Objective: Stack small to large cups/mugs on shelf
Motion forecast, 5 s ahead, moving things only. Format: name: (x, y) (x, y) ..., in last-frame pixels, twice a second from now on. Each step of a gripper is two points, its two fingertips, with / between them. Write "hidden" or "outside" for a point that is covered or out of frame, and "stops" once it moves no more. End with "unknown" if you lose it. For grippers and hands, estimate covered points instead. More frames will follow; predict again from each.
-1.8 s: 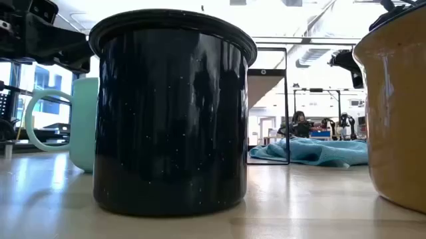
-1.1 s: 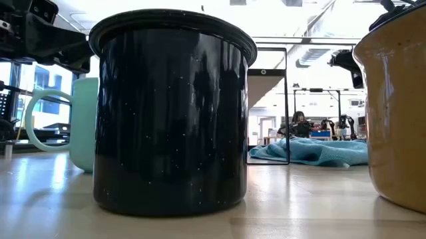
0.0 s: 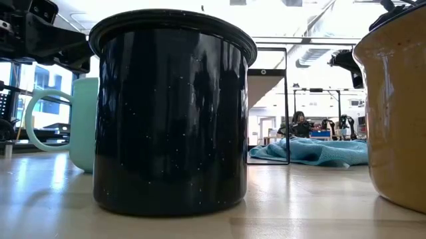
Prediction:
left gripper: (106, 40)/(106, 45) (98, 27)/(104, 35) (90, 13)/(102, 24) (81, 0)/(100, 14) (86, 13)/(100, 32) (92, 27)/(100, 50) (93, 32)/(100, 57) (89, 31)/(99, 56) (91, 54)/(99, 78) (93, 24)/(99, 49) (93, 10)/(98, 37)
right gripper: (332, 58)/(331, 64) (333, 54)/(331, 60) (333, 50)/(332, 55) (334, 45)/(333, 51) (333, 51)/(332, 56) (332, 56)/(331, 61) (331, 58)/(330, 63) (331, 58)/(330, 63) (342, 33)/(341, 37) (350, 12)/(352, 14) (363, 1)/(370, 3)

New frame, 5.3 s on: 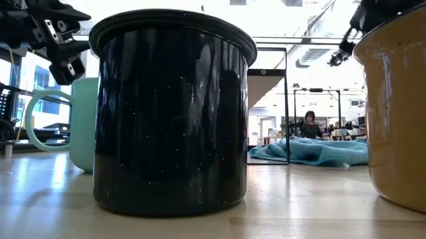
yellow enamel mug: (401, 110) (401, 110) (401, 110) (401, 110) (401, 110) (401, 110) (401, 110) (401, 110) (406, 107) (412, 100) (394, 97)
left gripper: (91, 17)/(96, 44) (88, 28)/(96, 53) (86, 27)/(95, 53) (86, 30)/(95, 55) (86, 31)/(94, 57) (85, 35)/(93, 61) (85, 38)/(93, 63) stops
right gripper: (376, 3)/(386, 7) (373, 0)/(416, 10) (376, 3)/(423, 17) (393, 13)/(425, 17) (406, 17)/(425, 13) (414, 23)/(425, 17) (419, 34)/(425, 27) (419, 53)/(425, 46) (424, 54)/(425, 51) (423, 50)/(425, 46) (405, 42)/(422, 39)

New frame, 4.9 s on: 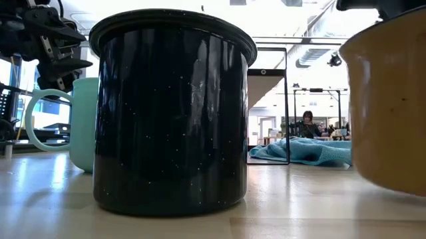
yellow enamel mug: (397, 104) (383, 69) (349, 39) (315, 10) (286, 6) (272, 20) (259, 38) (249, 50) hidden hidden hidden
left gripper: (87, 39)/(93, 64) (87, 39)/(93, 64) (87, 39)/(93, 64) (87, 39)/(93, 64) (88, 39)/(95, 65) (91, 36)/(97, 62) (95, 31)/(100, 57) stops
right gripper: (409, 50)/(425, 46) (386, 13)/(406, 10) outside outside outside outside (259, 29)/(267, 28) (246, 43)/(254, 45) (236, 49)/(244, 51) (226, 51)/(233, 54) (224, 52)/(231, 55)

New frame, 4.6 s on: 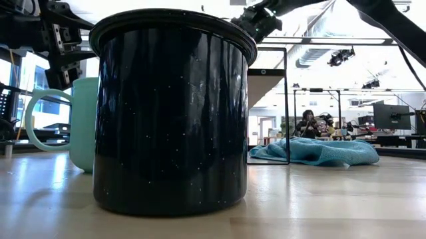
right gripper: (224, 52)/(231, 54) (224, 53)/(231, 55) (224, 53)/(230, 56) (224, 54)/(230, 57) (223, 53)/(231, 57) (219, 52)/(233, 58) (218, 51)/(233, 57) (220, 51)/(235, 56) (224, 52)/(238, 57) (234, 56)/(248, 59) (236, 58)/(251, 61)

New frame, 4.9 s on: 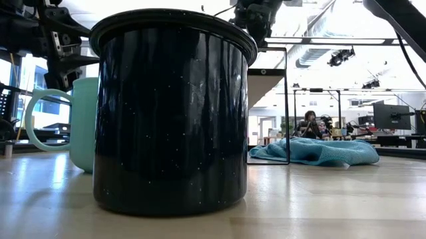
right gripper: (236, 58)/(251, 60) (235, 59)/(249, 62) (233, 60)/(248, 63) (232, 61)/(247, 64) (231, 61)/(246, 64) (230, 61)/(245, 64) (230, 61)/(245, 64) (233, 62)/(247, 66) (244, 69)/(256, 71) (238, 67)/(251, 69) (237, 67)/(250, 69)

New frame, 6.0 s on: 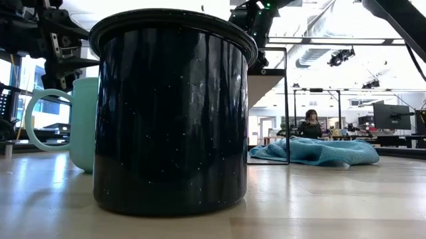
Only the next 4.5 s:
left gripper: (95, 37)/(102, 62) (95, 37)/(102, 62) (95, 37)/(102, 62) (93, 35)/(100, 61) (93, 35)/(100, 61) (92, 34)/(99, 60) (72, 3)/(69, 50) (43, 0)/(47, 46) (31, 0)/(39, 54) (17, 0)/(31, 60)
right gripper: (243, 68)/(256, 71) (246, 69)/(258, 72) (270, 67)/(276, 68) (288, 7)/(304, 13) outside outside outside (280, 0)/(293, 0) (244, 0)/(255, 14) (210, 14)/(226, 30)

